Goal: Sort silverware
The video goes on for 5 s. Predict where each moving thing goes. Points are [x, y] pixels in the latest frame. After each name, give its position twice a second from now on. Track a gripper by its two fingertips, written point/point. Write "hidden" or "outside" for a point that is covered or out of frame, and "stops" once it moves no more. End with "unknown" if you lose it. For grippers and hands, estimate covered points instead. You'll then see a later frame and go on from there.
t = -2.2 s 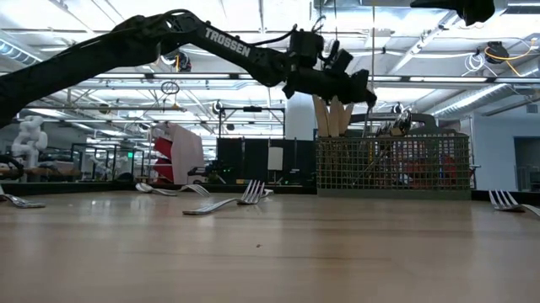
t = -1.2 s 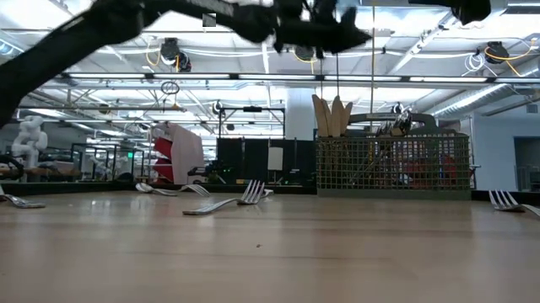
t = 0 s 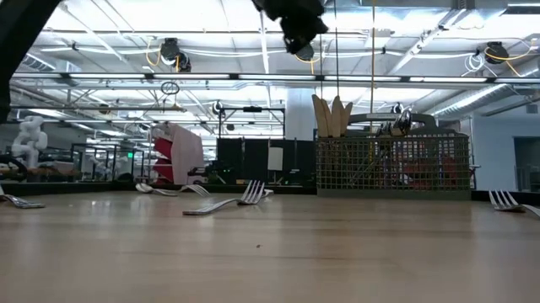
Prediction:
robot's left gripper: [325, 30]/[320, 13] [351, 36]/[350, 21] [348, 40]/[346, 26] [345, 43]/[342, 29] [345, 43]/[343, 29] [350, 20]/[345, 3] [376, 3]/outside outside outside outside outside

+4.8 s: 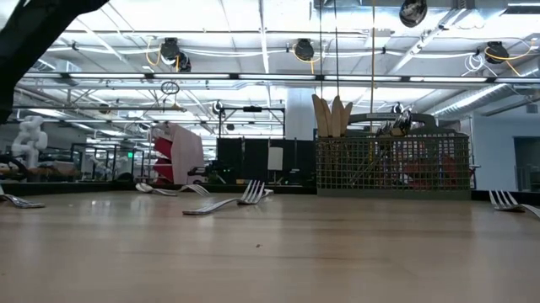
metal spoon: [413, 5] [405, 1] [401, 1] [395, 1] [391, 2] [385, 0] [385, 1] [376, 1] [366, 2] hidden hidden
robot's left gripper: outside outside outside outside outside outside outside [351, 38]/[351, 38] [334, 52]/[334, 52] outside outside

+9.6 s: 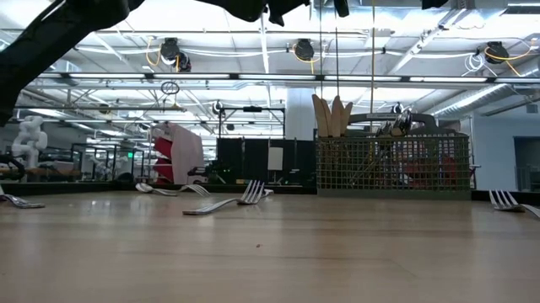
metal spoon: hidden hidden hidden [368, 74] [367, 90] [368, 113] [372, 153] stops
robot's left gripper: outside outside [363, 16]/[363, 15] [373, 66]/[373, 66] [374, 93]/[374, 93] [372, 95]/[374, 95] [364, 106]/[371, 106] [354, 55]/[363, 53] outside [258, 38]/[259, 22] [174, 128]/[186, 128]
robot's right gripper: outside outside outside outside outside outside outside outside outside outside/[368, 2] outside/[351, 18]

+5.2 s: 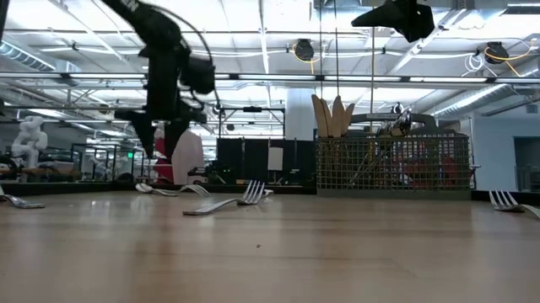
metal spoon: [155, 190] [155, 190] [155, 190] [154, 191] [147, 190] [139, 186] [110, 180] [154, 151] [219, 114] [281, 56] [306, 9]
robot's left gripper: [151, 157]/[169, 158] [139, 182]/[158, 183] [143, 194]/[163, 194] [141, 197]/[160, 198] [141, 198]/[148, 199] [139, 191]/[141, 191] [109, 183]/[110, 183] [121, 175]/[122, 175] [225, 124]/[226, 124] [287, 65]/[287, 63] outside
robot's right gripper: outside/[353, 23] [340, 4]/[348, 32] [337, 13]/[347, 38] [338, 15]/[348, 40] [338, 15]/[348, 40] [340, 18]/[349, 43] [340, 17]/[349, 43] [340, 17]/[349, 43] [340, 17]/[349, 43] outside/[355, 27] outside/[345, 2]

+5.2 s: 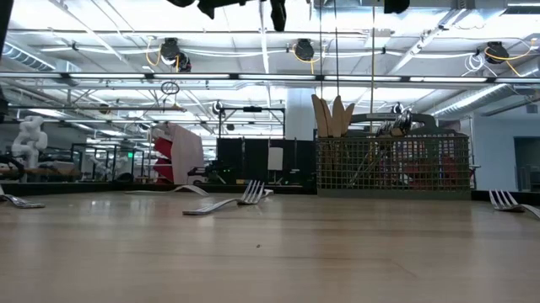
metal spoon: [310, 0] [325, 0] [331, 0] [355, 29] [369, 64] [367, 91] [368, 113] [368, 133] [369, 153] stops
robot's left gripper: outside outside outside [356, 16]/[357, 14] [377, 81]/[378, 80] [372, 94]/[374, 93] [367, 93]/[376, 92] [354, 47]/[362, 44] [288, 68]/[294, 61] [219, 126]/[226, 124] [256, 162]/[266, 161]
robot's right gripper: outside outside outside outside outside outside outside outside outside outside/[358, 19] outside/[354, 25]

